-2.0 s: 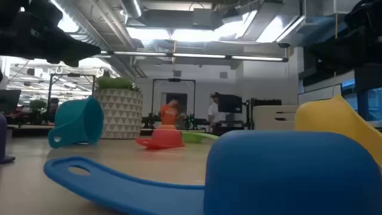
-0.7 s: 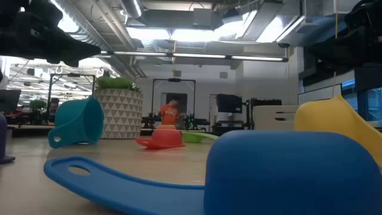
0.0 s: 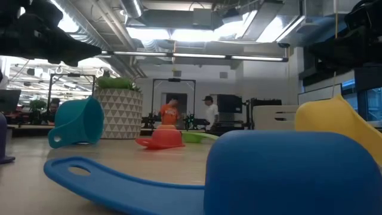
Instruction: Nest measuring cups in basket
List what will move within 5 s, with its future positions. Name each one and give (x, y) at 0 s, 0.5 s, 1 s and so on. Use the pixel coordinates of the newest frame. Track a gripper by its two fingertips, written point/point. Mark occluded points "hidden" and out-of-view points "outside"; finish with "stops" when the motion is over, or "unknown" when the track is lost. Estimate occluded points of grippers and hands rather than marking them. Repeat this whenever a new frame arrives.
robot's left gripper: (101, 51)/(101, 51) (103, 54)/(100, 50) (104, 55)/(99, 48) (106, 41)/(100, 28) (123, 35)/(122, 21) (130, 41)/(137, 28) (105, 61)/(121, 53) (93, 81)/(110, 81) (86, 93)/(102, 97) (78, 102)/(91, 110) (71, 98)/(79, 105)

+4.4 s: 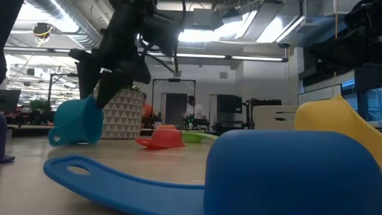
teal measuring cup: (78, 122) (77, 121) (76, 121) (75, 121) (134, 101) (176, 87) (187, 85) (196, 81) (202, 79) (205, 77) (207, 78)
robot's left gripper: (80, 101)/(93, 108) (71, 98)/(80, 106) (60, 101)/(65, 106) (71, 108)/(71, 108) (128, 93)/(128, 93) (173, 81)/(174, 81) (183, 78)/(183, 78) (189, 75)/(189, 75) (194, 73)/(194, 73) (197, 72)/(197, 72) (198, 71)/(198, 71)
robot's right gripper: (311, 48)/(309, 49) (311, 48)/(309, 49) (311, 47)/(309, 49) (312, 48)/(309, 49) (313, 42)/(307, 46) (311, 8)/(299, 23) (268, 16)/(267, 27) (237, 36)/(238, 44) (218, 44)/(221, 51) (206, 56)/(211, 60) (210, 61)/(215, 64)

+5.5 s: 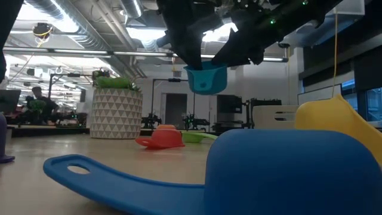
teal measuring cup: (207, 78) (208, 79) (213, 84) (219, 69) (253, 70) (277, 80) (283, 103) (286, 117) (287, 119) (287, 119) hidden
robot's left gripper: (200, 70)/(200, 70) (201, 69)/(202, 69) (201, 68)/(204, 68) (187, 35)/(190, 33) (137, 18)/(138, 16) (126, 50)/(125, 47) stops
robot's right gripper: (212, 66)/(216, 69) (214, 69)/(215, 70) (215, 72)/(215, 72) (224, 59)/(224, 59) (261, 48)/(261, 48) (280, 70)/(280, 70) (283, 94)/(284, 94) (284, 112)/(285, 112) (284, 115)/(285, 115) (283, 114)/(286, 115) (281, 114)/(288, 116)

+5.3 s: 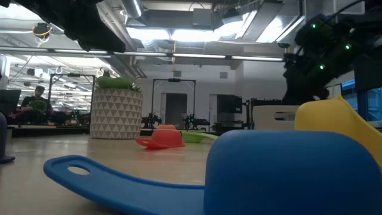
yellow measuring cup: (337, 127) (337, 127) (337, 127) (337, 127) (337, 127) (337, 127) (337, 127) (337, 127) (337, 126) (337, 126) (338, 118)
robot's right gripper: (277, 108)/(284, 109) (255, 53)/(255, 59) (272, 10)/(261, 21) (326, 12)/(304, 24) (362, 65)/(331, 68) (350, 88)/(321, 82) (347, 103)/(318, 91) (327, 121)/(304, 105) (313, 117)/(304, 109) (312, 115)/(306, 111) (307, 107)/(306, 106)

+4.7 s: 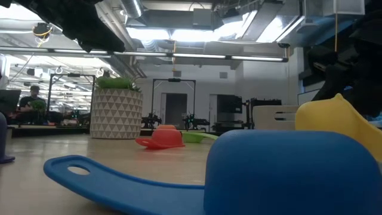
yellow measuring cup: (337, 125) (336, 106) (325, 54) (309, 57) (296, 73) (289, 100) (286, 116) (288, 119) (288, 123) stops
robot's right gripper: (312, 115)/(306, 111) (302, 96)/(302, 96) (288, 57)/(288, 57) (288, 55)/(288, 55) (279, 74)/(279, 74) (272, 101)/(272, 101) (275, 114)/(274, 114) (274, 114)/(272, 114) (273, 114)/(267, 114) (275, 108)/(267, 107) (279, 71)/(274, 71)

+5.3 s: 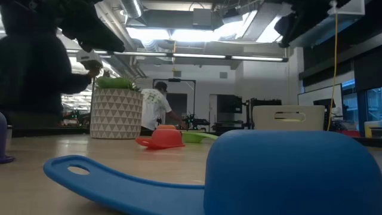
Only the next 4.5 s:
robot's left gripper: (125, 49)/(124, 46) (126, 50)/(123, 39) (95, 22)/outside (20, 38)/outside outside outside outside outside outside outside
robot's right gripper: (290, 39)/(283, 44) (294, 13)/(282, 21) outside/(249, 7) (237, 18)/(226, 27) (233, 34)/(222, 42) stops

